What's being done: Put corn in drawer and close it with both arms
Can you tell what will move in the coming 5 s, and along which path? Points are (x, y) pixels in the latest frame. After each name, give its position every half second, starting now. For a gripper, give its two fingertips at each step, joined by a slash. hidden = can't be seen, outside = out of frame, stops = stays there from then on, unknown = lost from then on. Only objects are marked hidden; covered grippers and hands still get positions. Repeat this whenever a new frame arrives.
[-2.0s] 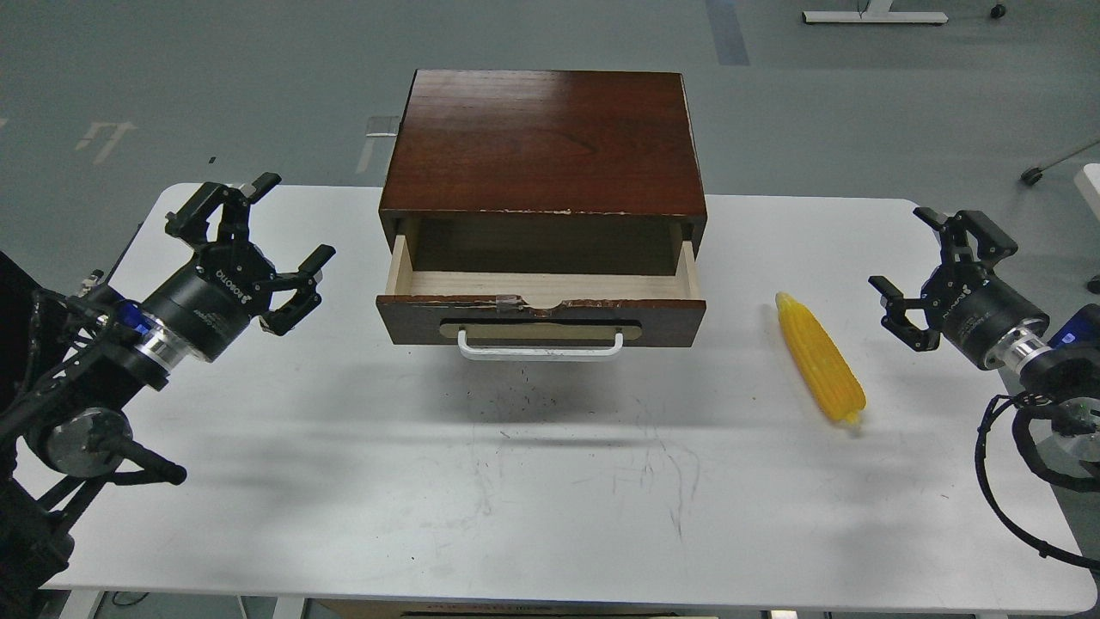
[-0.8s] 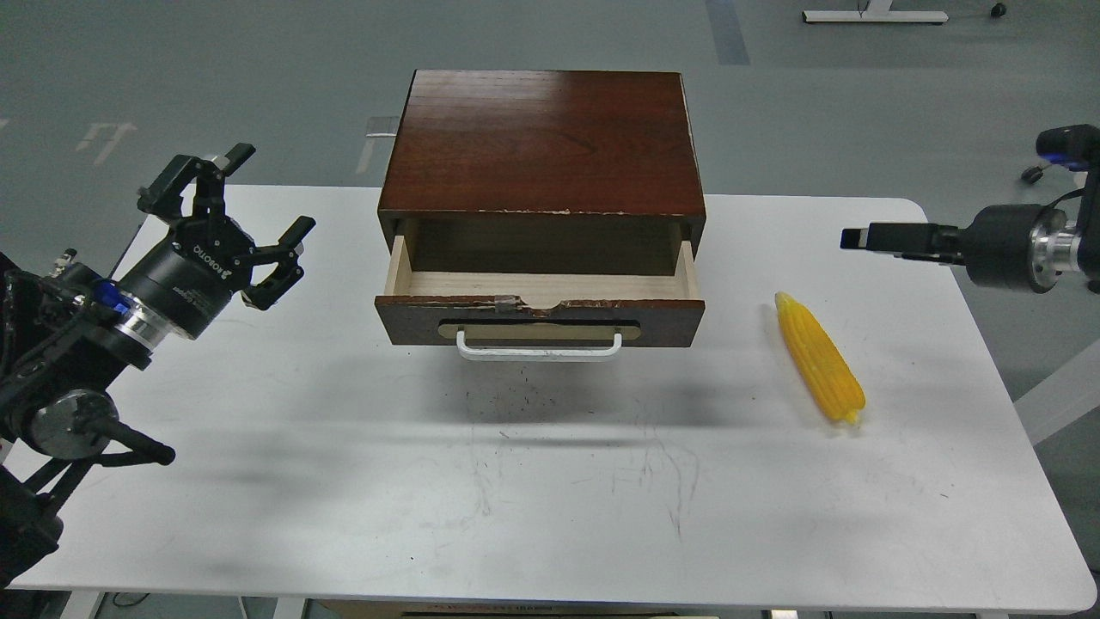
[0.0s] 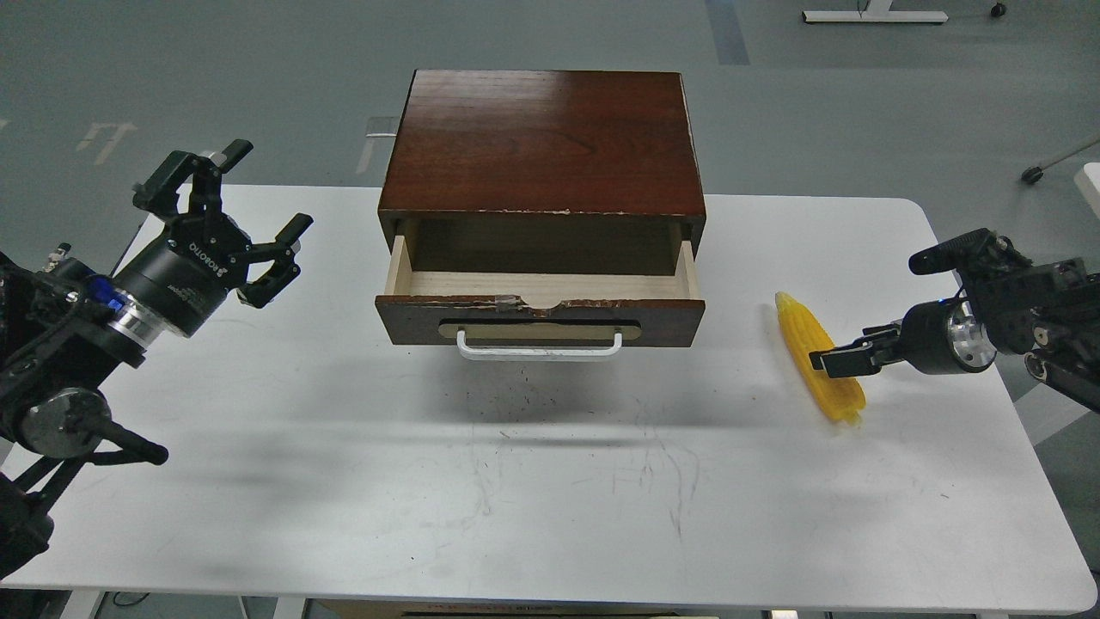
yellow corn cob: (822, 359) (827, 358) (830, 176) (651, 161) (568, 203) (554, 246) (547, 265) (559, 263) stops
robot's left gripper: (236, 136)/(299, 203) (235, 134)/(297, 201) (231, 128)/(295, 196) (221, 109)/(285, 180) (207, 105)/(274, 176) (208, 105)/(274, 176) (207, 109)/(273, 180) (209, 110)/(275, 181) (211, 110)/(276, 181) (225, 119)/(288, 189) (228, 115)/(288, 186)
robot's right gripper: (818, 362)/(859, 346) (833, 370)/(837, 369) (832, 185)/(837, 184) (659, 153)/(664, 148) (591, 221)/(593, 214) (597, 267)/(599, 256) (584, 297)/(590, 250) (578, 278)/(586, 223) (589, 76)/(642, 42) (811, 67)/(809, 130) (866, 152)/(832, 216)

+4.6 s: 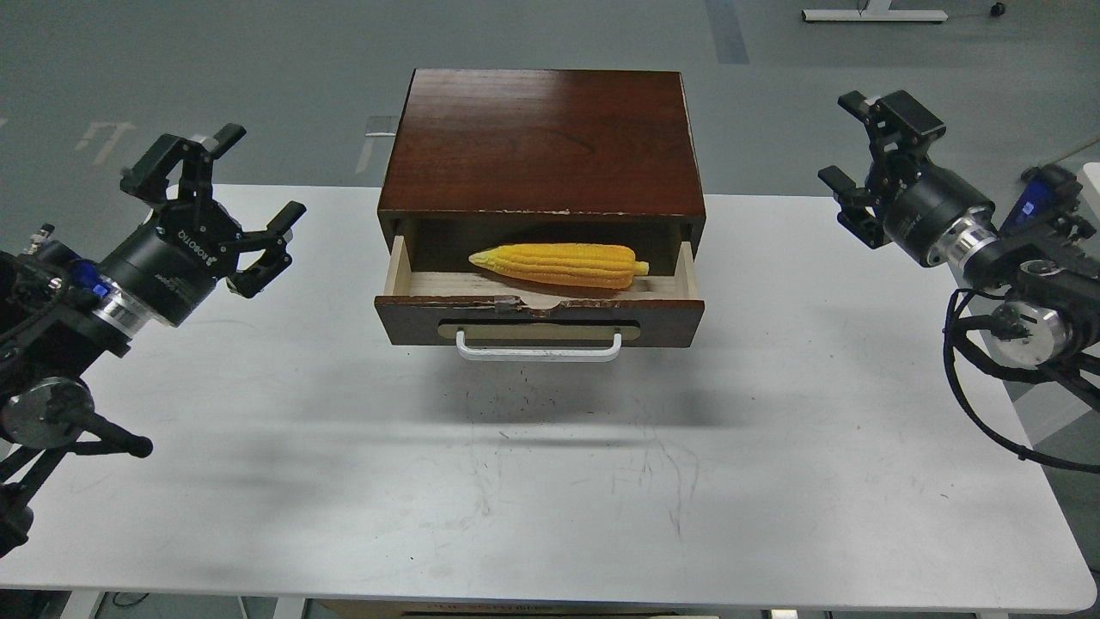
yellow corn cob: (560, 265) (560, 265) (560, 265) (560, 265) (560, 265) (560, 265) (559, 257) (557, 246) (557, 232) (557, 222) hidden
wooden drawer with white handle: (540, 289) (540, 289) (540, 289) (540, 289) (540, 289) (540, 289) (538, 282) (537, 271) (538, 255) (540, 237) (540, 227)
robot's left gripper: (228, 120)/(291, 190) (220, 74)/(282, 149) (483, 102)/(483, 120) (647, 358)/(645, 355) (591, 418)/(591, 418) (558, 383)/(558, 383) (543, 358)/(543, 358) (528, 341)/(528, 341) (526, 312)/(526, 312) (514, 296)/(514, 296) (508, 275)/(508, 275)
robot's right gripper: (842, 93)/(825, 160) (866, 153)/(832, 217) (865, 161)/(832, 224) (862, 173)/(831, 236) (862, 176)/(832, 239) (862, 180)/(832, 242) (861, 184)/(831, 246) (862, 188)/(832, 250) (862, 191)/(832, 253) (862, 198)/(832, 260) (862, 204)/(833, 265)

